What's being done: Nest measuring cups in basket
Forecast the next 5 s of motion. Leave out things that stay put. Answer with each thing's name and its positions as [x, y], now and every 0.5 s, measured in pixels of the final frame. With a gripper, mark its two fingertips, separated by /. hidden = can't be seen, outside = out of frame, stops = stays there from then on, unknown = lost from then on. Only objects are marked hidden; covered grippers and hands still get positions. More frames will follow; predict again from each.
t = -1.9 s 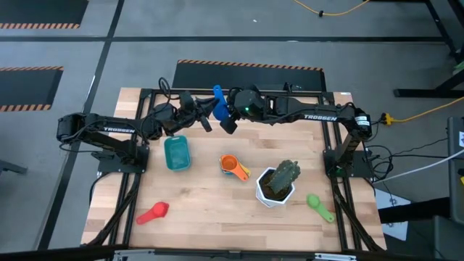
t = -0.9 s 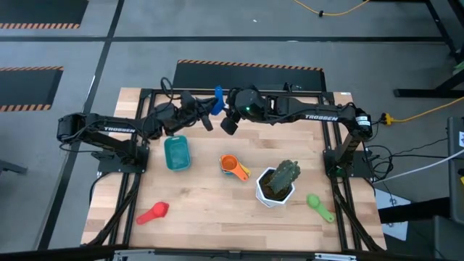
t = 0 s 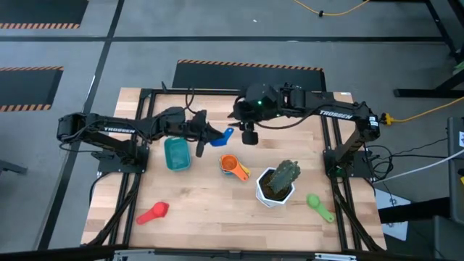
small blue measuring cup: [220, 138] [218, 149] [218, 157] [218, 157] [218, 157] [218, 155] [221, 154] [234, 151] [244, 150] [240, 153] [236, 156]
robot's left gripper: [225, 136]/[225, 136] [223, 147]/[223, 147] [222, 155]/[222, 155] [222, 154]/[222, 155] [222, 154]/[222, 155] [222, 153]/[222, 154] [223, 151]/[223, 152] [223, 150]/[223, 154] stops
robot's right gripper: [229, 126]/[229, 118] [232, 131]/[230, 125] [225, 142]/[224, 137] [224, 151]/[223, 147] [228, 151]/[227, 146] [228, 156]/[227, 152] [229, 154]/[229, 153] [243, 155]/[243, 155] [258, 145]/[257, 145] [248, 143]/[248, 142] [246, 148]/[246, 148]

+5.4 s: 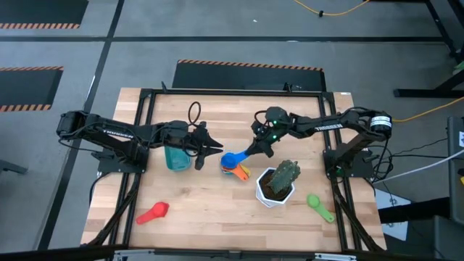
small blue measuring cup: [233, 159] [233, 160] [232, 161] [232, 162] [231, 157] [231, 152] [231, 149] [230, 149] [230, 150] [231, 148] [236, 142]
nested teal, yellow and orange measuring cups: [233, 167] [233, 167] [233, 167] [233, 167] [222, 164] [211, 162] [203, 160] stops
robot's right gripper: [244, 155]/[244, 155] [243, 157]/[243, 157] [243, 157]/[243, 157] [243, 157]/[243, 157] [243, 157]/[243, 157] [242, 151]/[242, 151] [242, 152]/[242, 152] [241, 152]/[241, 152] [241, 151]/[241, 151] [242, 153]/[242, 153] [254, 142]/[254, 141]

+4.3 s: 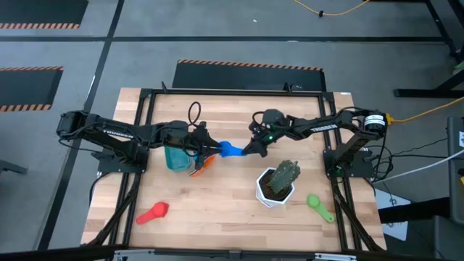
small blue measuring cup: [230, 150] [234, 144] [238, 138] [242, 133] [242, 133] [242, 133] [243, 134] stops
nested teal, yellow and orange measuring cups: [202, 161] [202, 161] [202, 161] [202, 161] [202, 161] [202, 161] [203, 161] [205, 163] [208, 166] [211, 169] [212, 170]
robot's left gripper: [223, 147]/[223, 150] [223, 145]/[224, 148] [224, 142]/[224, 146] [223, 146]/[224, 152] [202, 160]/[204, 167] [193, 168]/[196, 174] [195, 171]/[198, 178] [195, 172]/[198, 178] [198, 173]/[202, 179] [204, 174]/[207, 181] [204, 174]/[207, 180]
robot's right gripper: [241, 154]/[241, 153] [248, 148]/[248, 148] [260, 138]/[259, 138] [260, 138]/[260, 138] [260, 138]/[260, 138] stops

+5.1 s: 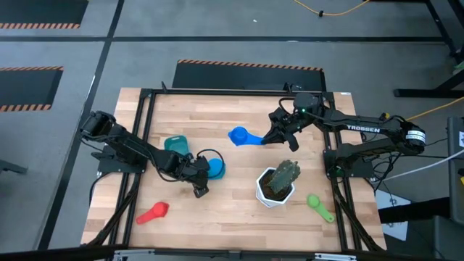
small blue measuring cup: [244, 137] [246, 144] [247, 149] [248, 149] [249, 147] [249, 147] [249, 147] [248, 150] stops
robot's right gripper: [261, 142]/[261, 142] [262, 150]/[261, 149] [260, 150]/[260, 150] [260, 153]/[260, 152] [260, 153]/[260, 152] [260, 153]/[260, 152] [260, 153]/[260, 152] [260, 153]/[260, 153] [259, 150]/[259, 150] [261, 146]/[261, 146] [260, 132]/[259, 131]

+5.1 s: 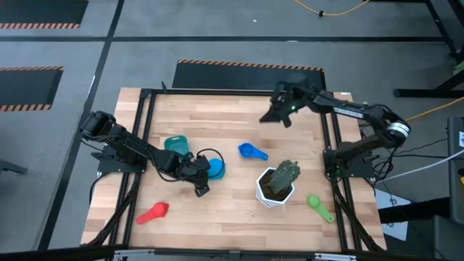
robot's left gripper: [204, 173]/[208, 179] [205, 173]/[208, 179] [206, 172]/[209, 178] [207, 171]/[211, 179] [205, 171]/[212, 184] [201, 166]/[207, 180] [198, 166]/[205, 179] [204, 164]/[208, 179] [201, 165]/[205, 179] [199, 168]/[202, 183] [198, 169]/[201, 184]
robot's right gripper: [260, 121]/[259, 120] [276, 112]/[275, 111] [281, 131]/[281, 129] stops

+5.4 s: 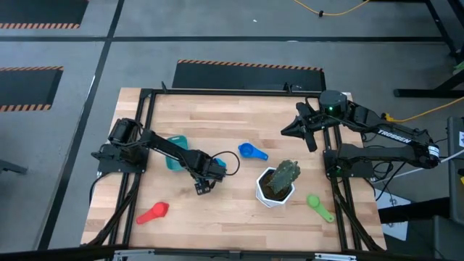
nested teal, yellow and orange measuring cups: [212, 170] [212, 170] [216, 171] [224, 171] [229, 167] [236, 154] [232, 142] [231, 152] stops
robot's left gripper: [198, 170]/[201, 184] [198, 173]/[200, 182] [199, 175]/[200, 181] [211, 177]/[212, 183] [214, 170]/[215, 177] [221, 159]/[222, 165] [219, 151]/[220, 155] [217, 168]/[217, 169] [223, 168]/[221, 169] stops
robot's right gripper: [282, 134]/[281, 132] [282, 134]/[281, 132] [282, 134]/[281, 132] [282, 134]/[281, 132] [282, 134]/[281, 132] [282, 130]/[282, 128] [284, 132]/[284, 130] [284, 132]/[283, 131] [273, 129]/[273, 127] [269, 125]/[269, 123] [266, 124]/[266, 122]

